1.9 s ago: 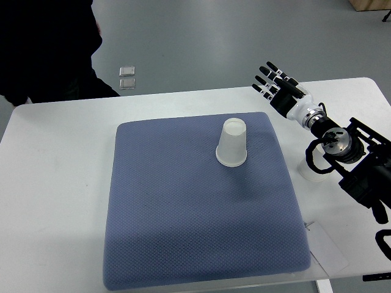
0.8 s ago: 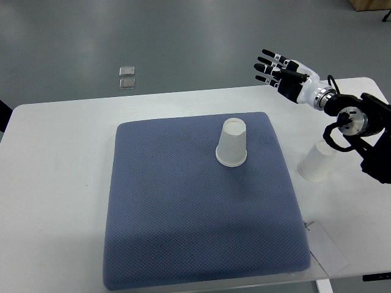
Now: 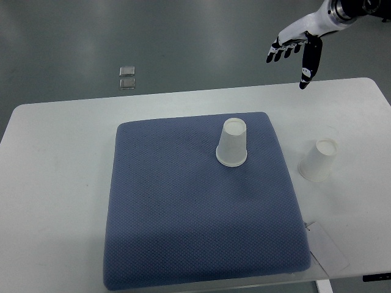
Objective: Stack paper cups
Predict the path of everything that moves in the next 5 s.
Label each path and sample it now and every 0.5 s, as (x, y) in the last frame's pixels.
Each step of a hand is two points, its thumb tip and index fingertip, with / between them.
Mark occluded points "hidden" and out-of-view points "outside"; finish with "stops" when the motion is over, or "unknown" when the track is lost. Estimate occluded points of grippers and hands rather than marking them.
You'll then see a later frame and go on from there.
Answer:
white paper cup: (318, 161) (318, 161) (318, 161) (318, 161) (318, 161) (318, 161) (318, 161) (318, 160) (321, 153) (311, 114) (301, 74)
black and white robot hand: (302, 88)/(268, 62) (334, 99)/(301, 71) (338, 120)/(307, 93) (341, 141)/(313, 115) (342, 156)/(317, 130) (339, 160)/(316, 133) (335, 165)/(315, 137) (331, 163)/(315, 143) (335, 154)/(319, 134) (327, 114)/(307, 94) (319, 74)/(295, 53)

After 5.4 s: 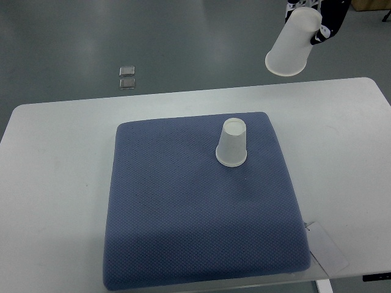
white paper cup: (293, 43) (248, 71) (234, 91) (228, 106) (234, 110) (237, 113) (237, 116) (236, 124) (233, 134) (233, 139) (233, 139)
black and white robot hand: (313, 42)/(286, 21) (266, 69)/(239, 49) (250, 88)/(224, 70) (242, 103)/(217, 85) (247, 107)/(223, 90) (250, 111)/(226, 94) (250, 113)/(227, 97) (251, 115)/(226, 99) (251, 115)/(225, 99) (252, 108)/(227, 91) (263, 89)/(242, 71)

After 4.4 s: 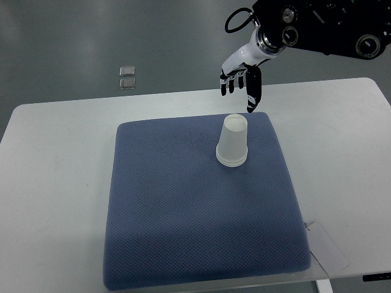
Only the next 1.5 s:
black and white robot hand: (249, 112)/(224, 95) (260, 93)/(239, 75) (272, 74)/(255, 55) (280, 59)/(267, 39)

